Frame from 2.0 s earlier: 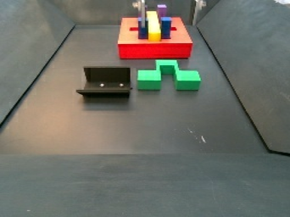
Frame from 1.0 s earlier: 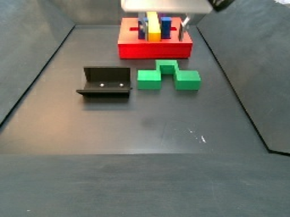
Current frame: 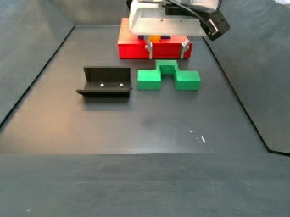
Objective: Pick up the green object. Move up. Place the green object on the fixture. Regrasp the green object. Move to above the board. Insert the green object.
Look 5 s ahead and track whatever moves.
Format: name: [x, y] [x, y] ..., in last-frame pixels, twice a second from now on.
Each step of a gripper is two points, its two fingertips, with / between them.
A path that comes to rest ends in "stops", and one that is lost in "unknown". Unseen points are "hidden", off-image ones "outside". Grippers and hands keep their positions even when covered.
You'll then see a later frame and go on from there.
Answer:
green arch-shaped block: [169, 76] [169, 76] [169, 76] [171, 76] [171, 77] [170, 75] [172, 65] [166, 54] [147, 40] [131, 38] [120, 43]
gripper: [150, 57]/[178, 58] [151, 64]/[178, 65] [151, 67]/[178, 68] [159, 68]/[171, 68] [159, 67]/[171, 67] [159, 67]/[172, 67] [160, 59]/[173, 59] [158, 49]/[171, 50] [140, 29]/[155, 31] [127, 23]/[142, 25] [116, 25]/[132, 27]

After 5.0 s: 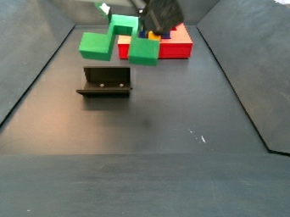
green arch-shaped block: [120, 43] [112, 54] [105, 65] [102, 70] [100, 74] [97, 74] [94, 72] stops
gripper: [116, 25]/[132, 27] [106, 32]/[122, 35] [100, 45]/[115, 47] [93, 54]/[108, 55] [94, 55]/[108, 57] [72, 47]/[106, 51] [71, 43]/[106, 45] [69, 42]/[103, 42] [55, 31]/[91, 32] [48, 27]/[83, 30] [60, 29]/[94, 30]

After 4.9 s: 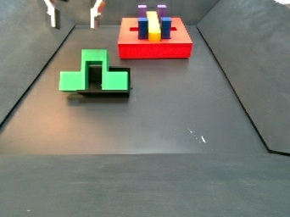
green arch-shaped block: [94, 72] [94, 72] [94, 72] [94, 72] [94, 72] [94, 72] [97, 72] [99, 71] [98, 65] [93, 44] hidden
gripper: [56, 27]/[92, 29] [67, 39]/[101, 39] [76, 47]/[108, 46] [78, 49]/[110, 47] [81, 57]/[113, 55] [82, 61]/[114, 60] [91, 59]/[105, 58] [92, 59]/[106, 59] [92, 59]/[107, 59] [84, 25]/[100, 24] outside

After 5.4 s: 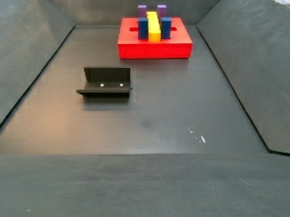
green arch-shaped block: hidden hidden hidden hidden hidden [153, 0] [152, 1] [151, 2] [150, 4] [152, 6] [153, 9]

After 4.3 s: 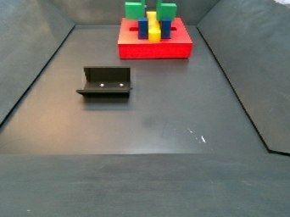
green arch-shaped block: [151, 5] [153, 8] [153, 10] [153, 14] [153, 16] [154, 17] [154, 17] [154, 17] [154, 17] [155, 19] [155, 22]
gripper: outside outside outside [146, 1]/[158, 1] [146, 4]/[158, 4] [147, 4]/[158, 5] [148, 5]/[159, 5] [147, 4]/[159, 5] [148, 4]/[159, 5] [148, 6]/[159, 7] [148, 10]/[159, 11]

